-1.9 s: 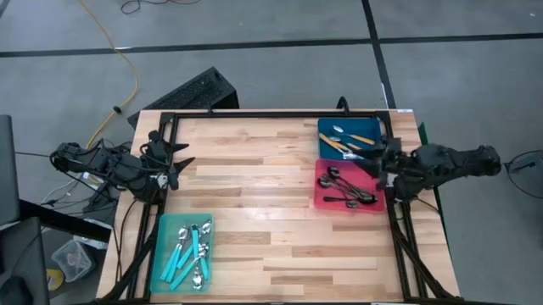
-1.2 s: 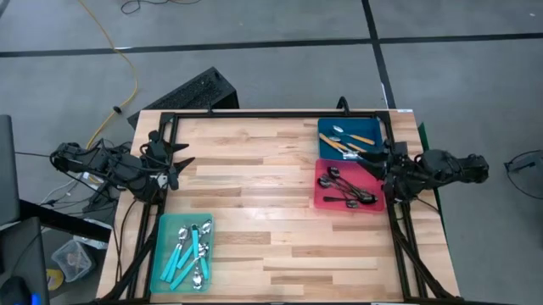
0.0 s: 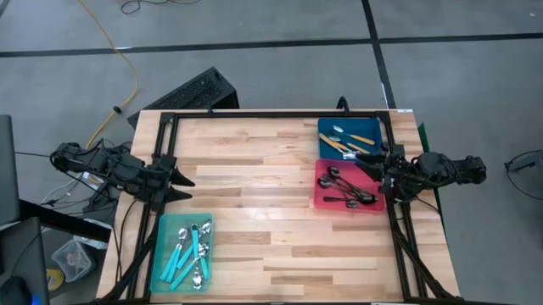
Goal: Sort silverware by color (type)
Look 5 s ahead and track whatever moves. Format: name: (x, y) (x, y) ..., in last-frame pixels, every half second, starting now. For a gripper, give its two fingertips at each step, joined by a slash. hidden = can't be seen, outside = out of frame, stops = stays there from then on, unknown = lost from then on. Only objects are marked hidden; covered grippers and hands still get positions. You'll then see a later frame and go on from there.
robot's left gripper: (195, 186)/(192, 196) (196, 166)/(196, 178) (187, 162)/(184, 175) (206, 180)/(203, 193) (207, 185)/(204, 198) (207, 196)/(202, 209) stops
robot's right gripper: (355, 163)/(356, 156) (355, 164)/(355, 157) (354, 165)/(355, 158) (347, 170)/(348, 163) (341, 175)/(342, 167) (341, 188)/(339, 180) stops

